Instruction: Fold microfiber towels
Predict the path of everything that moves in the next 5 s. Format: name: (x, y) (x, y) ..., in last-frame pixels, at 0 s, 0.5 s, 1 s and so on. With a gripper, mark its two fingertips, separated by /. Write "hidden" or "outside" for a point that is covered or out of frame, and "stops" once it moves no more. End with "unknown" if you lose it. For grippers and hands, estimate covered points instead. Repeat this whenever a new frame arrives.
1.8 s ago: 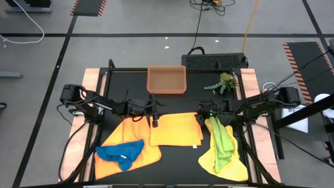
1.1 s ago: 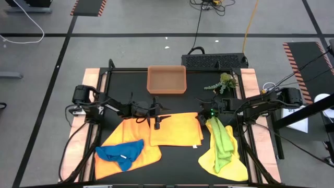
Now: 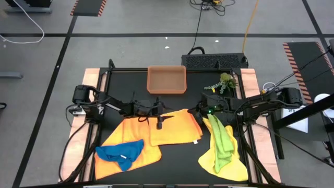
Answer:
orange microfiber towel: (175, 128) (174, 128) (174, 127) (174, 127) (173, 127) (171, 126) (171, 124) (171, 123) (171, 123) (172, 124) (176, 137)
left gripper: (174, 116)/(174, 110) (180, 116)/(180, 109) (183, 115)/(184, 109) (183, 114)/(183, 110) (181, 113)/(182, 111) (176, 109)/(176, 108) (177, 108)/(177, 107) (176, 106)/(176, 104) (176, 105)/(176, 104) (174, 108)/(174, 106) (166, 124)/(166, 123)
right gripper: (187, 111)/(188, 110) (186, 111)/(186, 110) (185, 111)/(185, 110) (184, 112)/(185, 110) (185, 114)/(186, 112) (190, 123)/(193, 116) (192, 123)/(197, 118) (193, 123)/(198, 119) (193, 121)/(195, 120) (193, 124)/(193, 122) (193, 131)/(194, 129)

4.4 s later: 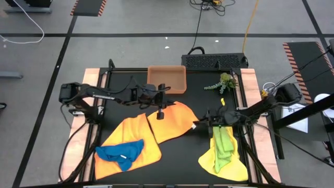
orange microfiber towel: (172, 122) (175, 134) (178, 147) (178, 131) (178, 126) (177, 124) (177, 124) (176, 126) (176, 128) stops
left gripper: (175, 104)/(175, 103) (167, 121)/(167, 120) (159, 138)/(159, 136) (164, 120)/(164, 118) (165, 117)/(165, 116) (165, 119)/(165, 117) (165, 125)/(165, 123) (166, 131)/(166, 129) (166, 135)/(167, 132) (166, 135)/(166, 131) (166, 126)/(166, 119)
right gripper: (193, 123)/(193, 121) (193, 129)/(194, 128) (194, 136)/(194, 134) (189, 118)/(190, 116) (188, 117)/(189, 115) (188, 120)/(188, 119) (189, 124)/(189, 122) (189, 128)/(190, 125) (188, 131)/(189, 127) (187, 130)/(188, 125) (185, 120)/(187, 115)

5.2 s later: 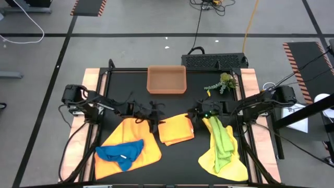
orange microfiber towel: (176, 130) (176, 130) (176, 130) (176, 130) (176, 130) (174, 129) (169, 99) (166, 88) (167, 84) (168, 83) (168, 82)
left gripper: (165, 122)/(165, 114) (164, 123)/(162, 117) (162, 124)/(159, 119) (164, 125)/(160, 121) (163, 124)/(161, 123) (161, 121)/(160, 120) (156, 95)/(156, 93) (153, 80)/(153, 79) (153, 77)/(153, 75) (155, 77)/(155, 75) (157, 78)/(156, 75)
right gripper: (185, 116)/(187, 111) (187, 116)/(187, 110) (189, 115)/(187, 109) (185, 117)/(186, 112) (182, 118)/(184, 115) (185, 116)/(186, 115) (184, 94)/(185, 92) (179, 81)/(180, 79) (179, 77)/(180, 75) stops

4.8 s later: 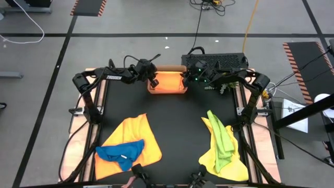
left gripper: (156, 76)/(156, 74) (158, 81)/(157, 76) (157, 98)/(156, 92) (155, 118)/(155, 114) (151, 128)/(151, 123) (138, 144)/(139, 137) (127, 150)/(129, 145) (124, 150)/(127, 146) (124, 155)/(128, 151) (117, 155)/(122, 152) (111, 155)/(116, 152)
right gripper: (181, 76)/(181, 74) (179, 83)/(180, 78) (180, 99)/(180, 92) (182, 117)/(180, 109) (182, 122)/(180, 114) (186, 134)/(182, 125) (187, 136)/(183, 127) (193, 150)/(188, 143) (184, 158)/(178, 149) (181, 159)/(175, 150) (180, 159)/(174, 151)

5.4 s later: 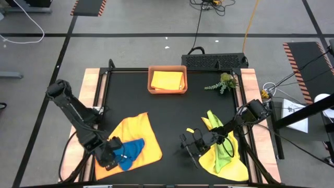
blue microfiber towel: (122, 153) (122, 153) (123, 153) (128, 153) (139, 145) (145, 140) (145, 141) (147, 141) stops
left gripper: (103, 155)/(108, 150) (104, 156)/(108, 153) (107, 158)/(110, 155) (120, 154)/(122, 152) (138, 145)/(139, 143) (145, 141)/(145, 139) stops
right gripper: (180, 160)/(173, 151) (179, 161)/(173, 152) (178, 161)/(172, 153) (172, 162)/(167, 153) (167, 161)/(163, 152) (163, 157)/(160, 148) (159, 150)/(156, 142) (158, 152)/(155, 144) (160, 158)/(158, 149) (156, 152)/(156, 144) (157, 147)/(157, 144)

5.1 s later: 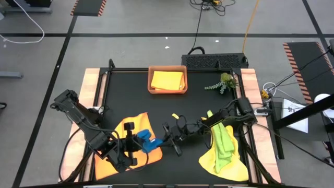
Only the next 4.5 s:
blue microfiber towel: (149, 142) (165, 155) (165, 140) (165, 126) (173, 150) stops
left gripper: (145, 141)/(145, 139) (142, 149)/(143, 143) (151, 150)/(151, 144) (159, 152)/(159, 146) (159, 154)/(159, 148) (156, 164)/(157, 156) (157, 165)/(158, 158) (158, 166)/(159, 160) (157, 167)/(156, 165) (156, 166)/(156, 163)
right gripper: (157, 146)/(158, 144) (169, 151)/(169, 149) (171, 140)/(171, 138) (174, 129)/(173, 126) (185, 162)/(184, 156) (183, 160)/(184, 156) stops

